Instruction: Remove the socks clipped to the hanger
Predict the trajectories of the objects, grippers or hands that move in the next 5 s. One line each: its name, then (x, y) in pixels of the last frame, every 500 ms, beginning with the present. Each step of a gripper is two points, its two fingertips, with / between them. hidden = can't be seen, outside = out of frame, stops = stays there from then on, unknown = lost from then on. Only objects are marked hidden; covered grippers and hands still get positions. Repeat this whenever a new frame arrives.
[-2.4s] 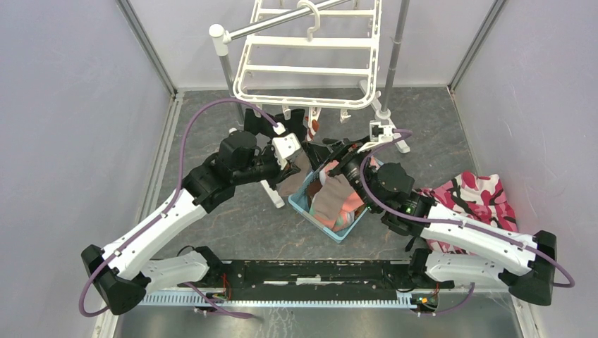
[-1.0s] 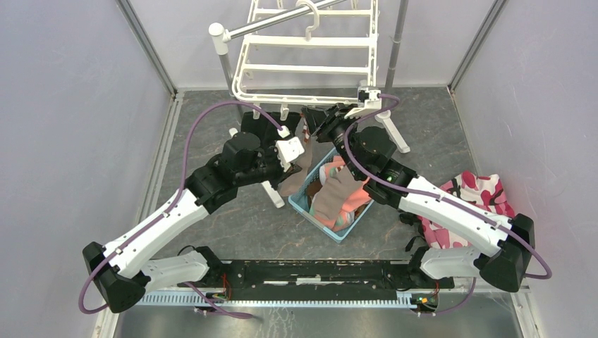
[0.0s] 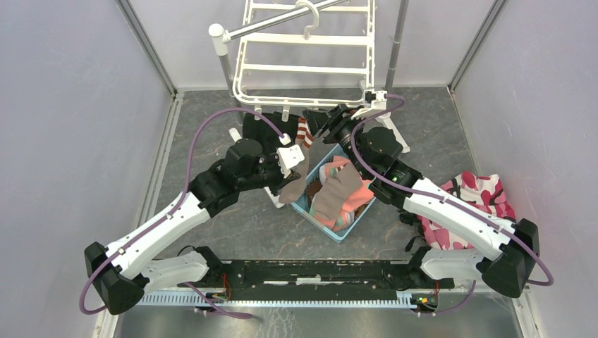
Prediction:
brown sock with striped cuff: (297, 167) (297, 167) (298, 167) (300, 189) (319, 198) (334, 202) (333, 203) stops
black sock: (289, 139) (289, 139) (291, 139) (291, 141) (294, 143) (295, 145) (294, 142) (294, 137) (292, 142) (292, 151) (285, 154)
black sock: (261, 138) (262, 138) (263, 138) (263, 140) (265, 142) (266, 143) (266, 140) (268, 135) (269, 137) (273, 138) (268, 134)
left gripper: (301, 175)/(297, 178) (301, 174)/(297, 178) (302, 174)/(298, 177) (307, 185)/(304, 188) (320, 195)/(315, 202) (318, 202)/(310, 213) (281, 189)/(268, 205) (263, 169)/(244, 187) (268, 170)/(246, 188) (283, 166)/(259, 182) (285, 149)/(265, 167)
right gripper: (312, 111)/(304, 113) (312, 110)/(304, 112) (311, 109)/(305, 111) (313, 112)/(306, 113) (316, 112)/(310, 114) (321, 116)/(312, 119) (317, 139)/(302, 145) (298, 158)/(285, 167) (296, 151)/(288, 160) (300, 159)/(293, 163) (290, 161)/(283, 166)

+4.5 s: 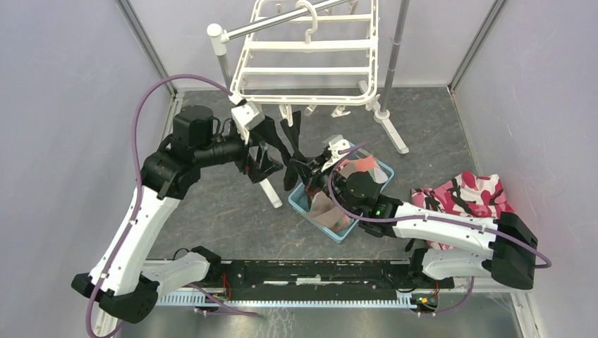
black sock: (292, 151) (285, 154) (277, 156) (270, 160) (272, 165) (289, 170) (334, 176) (334, 182) (333, 182) (340, 183) (346, 182)
black sock: (273, 138) (268, 134) (262, 130) (258, 126) (261, 128) (262, 130) (258, 134) (267, 137) (262, 139) stops
left gripper: (283, 165)/(259, 182) (285, 149)/(265, 167) (288, 132)/(271, 152) (290, 118)/(277, 138) (288, 111)/(277, 126) (286, 107)/(278, 118) (288, 112)/(280, 122) stops
right gripper: (300, 159)/(293, 163) (290, 161)/(283, 166) (281, 163)/(273, 168) (272, 165)/(264, 170) (275, 167)/(267, 172) (292, 167)/(285, 172) (335, 165)/(332, 173) (339, 174)/(336, 187) (337, 173)/(335, 184) (340, 180)/(338, 190) (306, 172)/(303, 183)

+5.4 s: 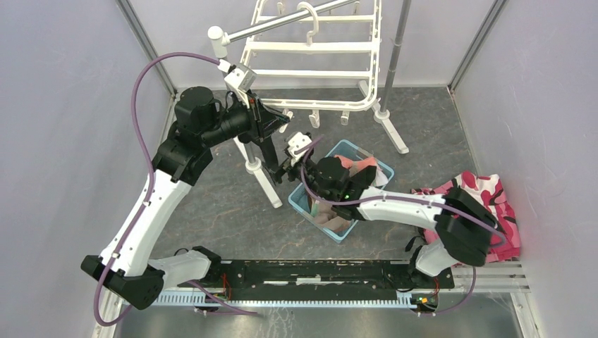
black sock: (266, 146) (264, 148) (275, 148) (295, 158) (300, 162) (298, 166) (297, 162) (293, 163) (291, 171) (297, 171) (297, 168)
left gripper: (290, 117)/(281, 125) (292, 128)/(271, 154) (278, 162)/(249, 183) (275, 157)/(248, 179) (290, 159)/(261, 176) (290, 177)/(264, 189) (291, 171)/(283, 175) (291, 172)/(286, 175) (291, 175)/(287, 179) stops
right gripper: (279, 166)/(275, 177) (265, 157)/(261, 168) (285, 157)/(279, 163) (302, 165)/(297, 170) (306, 170)/(301, 175) (305, 177)/(299, 182) (302, 168)/(296, 182) (304, 153)/(298, 175) (303, 145)/(302, 165) (305, 127)/(301, 141) (307, 118)/(302, 128)

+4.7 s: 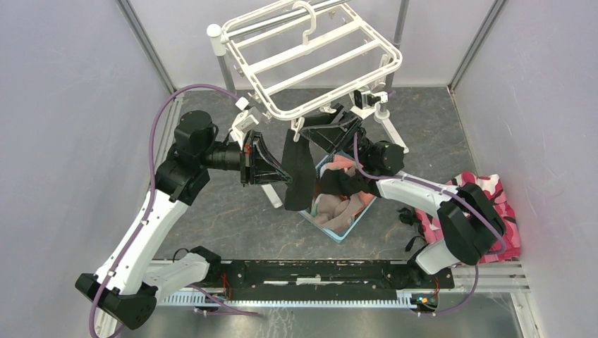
black sock: (299, 171) (298, 167) (294, 173) (296, 186) (304, 189) (301, 186) (314, 189) (340, 193) (343, 194) stops
left gripper: (292, 176)/(289, 180) (292, 176)/(289, 180) (291, 174)/(288, 178) (293, 177)/(291, 181) (299, 178)/(296, 181) (298, 166)/(298, 181) (285, 160)/(288, 187) (260, 158)/(266, 187) (213, 137)/(228, 166) (211, 147)/(224, 170) (216, 151)/(229, 169)
right gripper: (306, 120)/(301, 131) (307, 118)/(302, 127) (307, 119)/(301, 126) (306, 120)/(301, 131) (303, 149)/(301, 164) (305, 175)/(303, 185) (322, 179)/(319, 186) (346, 178)/(345, 191) (356, 165)/(357, 189) (349, 178)/(348, 193) (391, 156)/(384, 177)

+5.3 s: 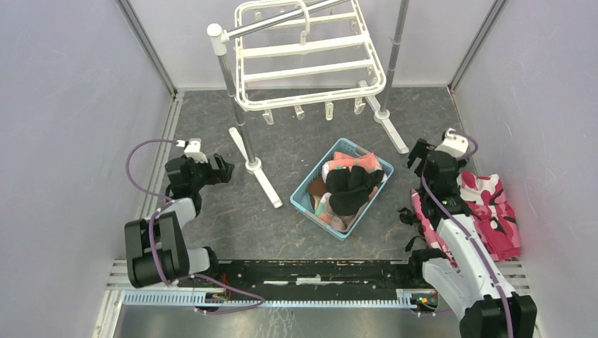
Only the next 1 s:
left gripper: (219, 154)/(234, 168) (230, 173)/(242, 178) (226, 159)/(238, 164)
right gripper: (420, 141)/(408, 166) (420, 151)/(412, 173) (410, 154)/(405, 175)

